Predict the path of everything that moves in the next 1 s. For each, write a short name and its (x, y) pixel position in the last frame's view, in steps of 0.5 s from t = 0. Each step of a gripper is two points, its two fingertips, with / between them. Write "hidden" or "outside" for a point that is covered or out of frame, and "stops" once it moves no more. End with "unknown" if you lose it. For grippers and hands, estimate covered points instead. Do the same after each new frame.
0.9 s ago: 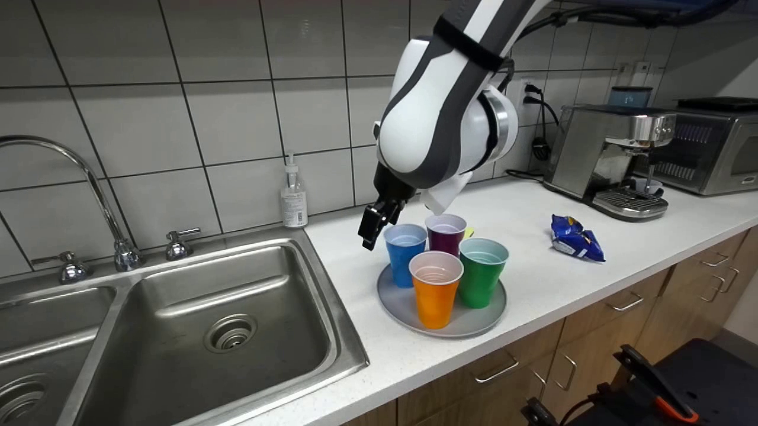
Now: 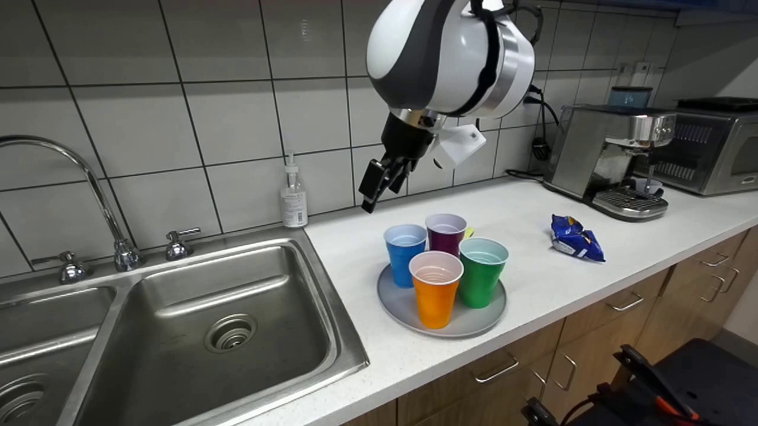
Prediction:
gripper: (391, 190)/(369, 210) (417, 181)/(397, 199) (448, 183)/(427, 205)

